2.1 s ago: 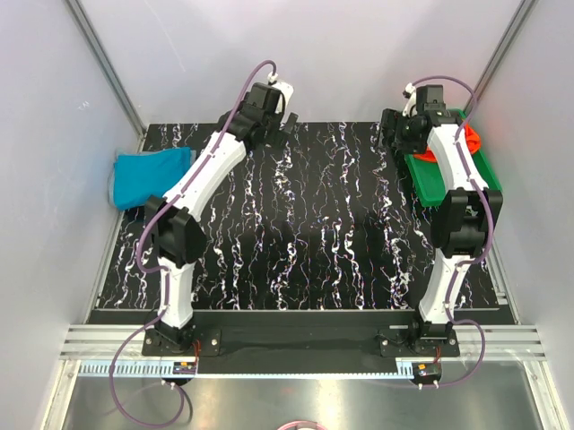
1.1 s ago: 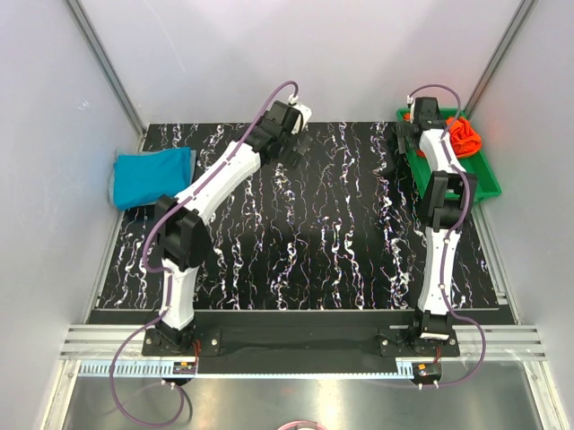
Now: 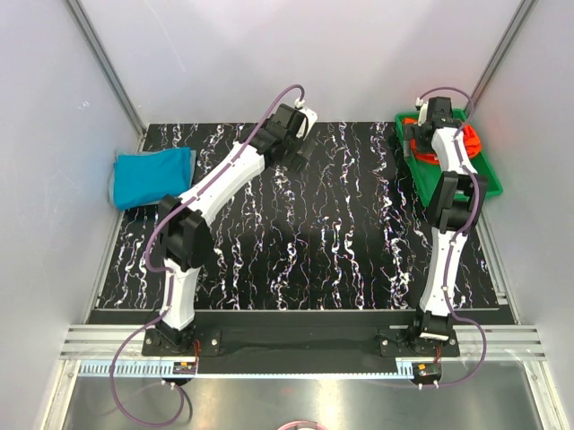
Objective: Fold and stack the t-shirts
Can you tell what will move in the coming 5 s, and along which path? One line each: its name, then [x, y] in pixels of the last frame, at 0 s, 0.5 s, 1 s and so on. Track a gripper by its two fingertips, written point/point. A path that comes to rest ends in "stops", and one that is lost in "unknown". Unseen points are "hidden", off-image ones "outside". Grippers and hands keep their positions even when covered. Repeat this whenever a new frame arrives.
orange t-shirt: [442, 142] [439, 142] [439, 142] [439, 142] [437, 141] [430, 131] [359, 134] [314, 167] [289, 205] [293, 203] [296, 202]
robot's left gripper: [270, 149]/[295, 166] [269, 152]/[294, 168] [270, 151]/[296, 168] [273, 152]/[298, 169] [274, 152]/[299, 170] [266, 139]/[291, 155] [213, 123]/[243, 131] [195, 119]/[226, 124] [190, 126]/[221, 131] [219, 160]/[248, 169] [222, 155]/[251, 165]
robot's right gripper: [411, 156]/[436, 153] [408, 149]/[432, 149] [409, 147]/[431, 148] [443, 141]/[469, 140] [457, 156]/[457, 156] [439, 93]/[439, 93] [352, 93]/[352, 93] [317, 96]/[317, 96] [332, 185]/[344, 181] [344, 152]/[368, 149] [351, 172]/[374, 168]

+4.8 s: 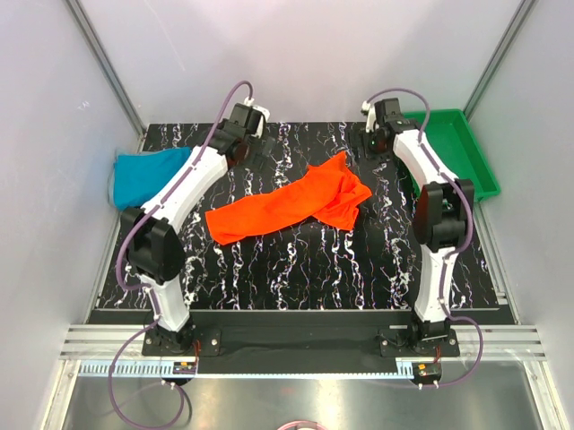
orange t-shirt: [296, 202] [296, 202] [296, 202] [300, 196] [304, 190] stops
robot's left gripper: [226, 156]/[255, 167] [221, 156]/[250, 166] [227, 158]/[255, 170] [230, 161]/[258, 173] [217, 139]/[247, 148] [219, 147]/[248, 155] [216, 159]/[245, 168] [209, 171]/[237, 177] [203, 199]/[227, 199] [208, 208]/[227, 205] [219, 207]/[226, 206]
robot's right gripper: [353, 166]/[378, 163] [339, 145]/[361, 140] [320, 167]/[338, 164] [328, 169]/[329, 168] [335, 116]/[337, 116] [336, 178]/[350, 173] [329, 166]/[345, 161] [328, 151]/[345, 145] [329, 156]/[346, 151] [327, 151]/[345, 147] [326, 151]/[344, 147]

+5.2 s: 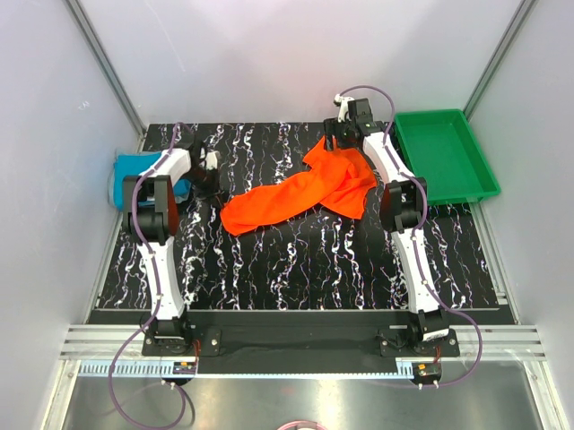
orange t-shirt: [306, 188] [306, 188] [307, 190] [309, 195] [311, 200] [311, 199] [311, 199] [311, 199] [311, 199] [311, 190] [313, 162]
robot's left gripper: [224, 207]/[224, 207] [225, 204]/[225, 204] [234, 196]/[234, 196] [235, 185]/[235, 185] [235, 178]/[235, 178] [235, 179]/[235, 179] [240, 182]/[240, 182] [240, 183]/[240, 183] [240, 185]/[240, 185] [234, 149]/[234, 149] [226, 121]/[226, 121]
robot's right gripper: [325, 148]/[343, 145] [325, 131]/[341, 131] [329, 143]/[343, 148] [340, 158]/[354, 165] [345, 167]/[359, 175] [361, 152]/[377, 155] [363, 156]/[378, 157] [350, 162]/[362, 162] [358, 163]/[358, 163] [360, 145]/[360, 145] [381, 73]/[381, 73]

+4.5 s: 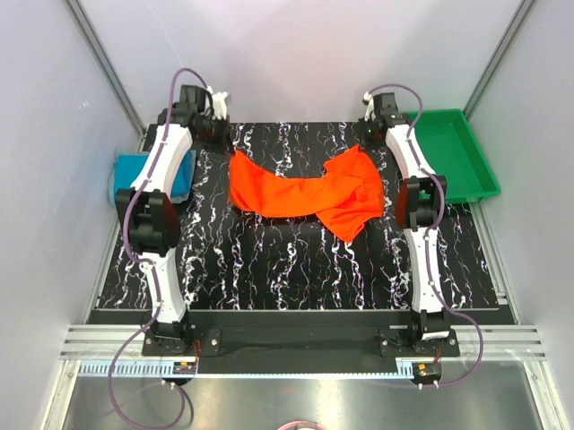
orange t-shirt: [311, 192] [313, 163] [313, 140] [314, 159] [312, 183] [307, 194] [307, 200] stops
robot's left gripper: [234, 153]/[234, 153] [227, 124]/[227, 124] [219, 111]/[219, 111] [213, 134]/[213, 134] [218, 170]/[218, 170] [222, 203]/[222, 203] [220, 233]/[220, 233] [213, 234]/[213, 234] [209, 226]/[209, 226] [212, 215]/[212, 215] [218, 212]/[218, 212]
robot's right gripper: [360, 149]/[360, 149] [380, 74]/[380, 74] [380, 93]/[380, 93] [392, 110]/[392, 110] [380, 160]/[380, 160] [377, 198]/[377, 198] [377, 226]/[377, 226] [390, 227]/[390, 227] [392, 219]/[392, 219] [390, 193]/[390, 193] [387, 191]/[387, 191]

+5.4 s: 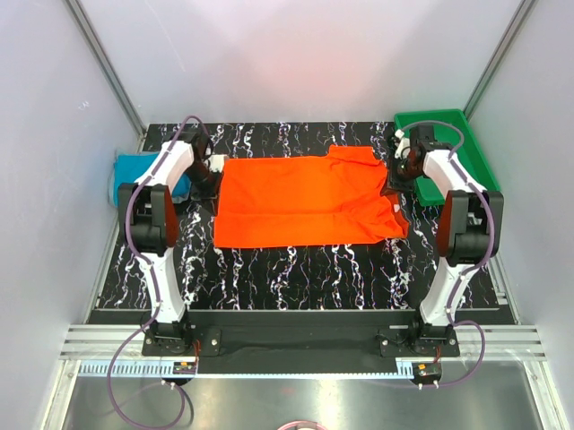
robot's left gripper: [216, 214]/[216, 214] [218, 213]/[218, 213] [212, 198]/[237, 202] [235, 206]/[257, 209] [240, 217]/[261, 220] [241, 222]/[262, 225] [243, 222]/[264, 225] [244, 223]/[265, 226] [244, 224]/[265, 227] [243, 224]/[265, 228] [234, 227]/[257, 230]
robot's right gripper: [382, 194]/[382, 194] [382, 190]/[382, 190] [375, 177]/[388, 178] [355, 173]/[366, 177] [357, 189]/[369, 193] [383, 205]/[395, 212] [392, 217]/[406, 223] [395, 230]/[407, 236] [400, 228]/[409, 231] [401, 233]/[401, 233] [406, 236]/[406, 236]

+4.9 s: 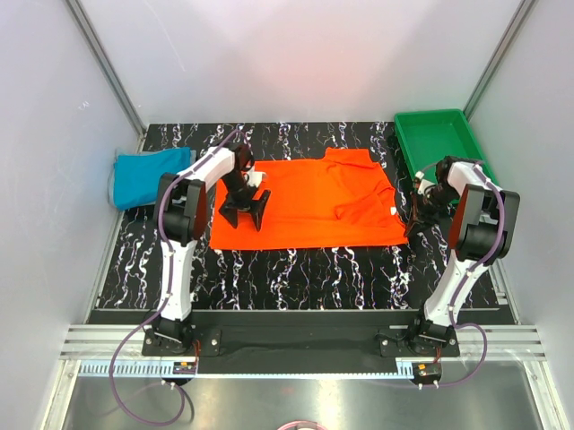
robot's left gripper: [236, 227]/[259, 230] [232, 225]/[255, 229] [232, 187]/[256, 193] [220, 157]/[245, 163] [213, 158]/[238, 163] [217, 165]/[241, 170] [213, 165]/[236, 169] [205, 165]/[227, 167] [217, 164]/[224, 165] [223, 164]/[223, 164] [225, 164]/[225, 164]
robot's right gripper: [406, 236]/[406, 236] [403, 225]/[413, 229] [387, 168]/[397, 172] [356, 157]/[367, 159] [362, 154]/[373, 158] [359, 154]/[368, 158] [361, 157]/[361, 157] [361, 155]/[361, 155] [359, 153]/[359, 153] [350, 153]/[358, 156] [350, 149]/[358, 153]

